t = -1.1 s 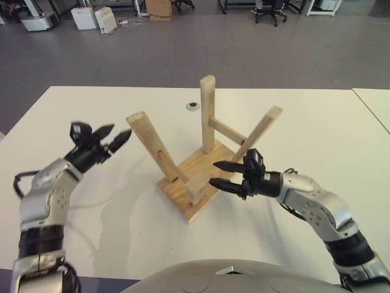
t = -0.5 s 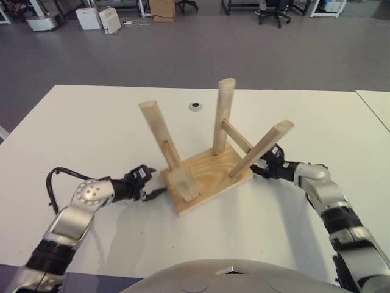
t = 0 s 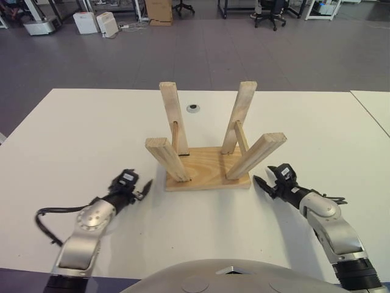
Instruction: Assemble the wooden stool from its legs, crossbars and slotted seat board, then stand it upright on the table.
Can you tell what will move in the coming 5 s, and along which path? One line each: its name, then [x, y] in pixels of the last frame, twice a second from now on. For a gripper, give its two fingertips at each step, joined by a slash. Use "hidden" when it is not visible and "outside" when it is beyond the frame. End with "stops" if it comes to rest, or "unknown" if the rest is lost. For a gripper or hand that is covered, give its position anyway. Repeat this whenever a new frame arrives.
wooden stool: [210, 150] [214, 126] [230, 139] [229, 139] [221, 141] [221, 120] [225, 123] [217, 172] [213, 162] stops
left gripper: [152, 179]/[133, 170] [166, 154]/[143, 156] [157, 173]/[141, 160] [189, 189]/[184, 167] [190, 180]/[184, 162] [170, 144]/[166, 138] [154, 117]/[148, 125] [145, 132]/[142, 142] [132, 94]/[132, 105] [113, 85]/[100, 91] [120, 89]/[89, 91]
right gripper: [253, 176]/[268, 166] [259, 158]/[273, 152] [268, 162]/[282, 150] [266, 164]/[275, 146] [260, 166]/[268, 150] [276, 130]/[283, 121] [300, 109]/[306, 112] [294, 148]/[294, 153] [297, 109]/[293, 123] [312, 90]/[322, 101] [309, 86]/[339, 90]

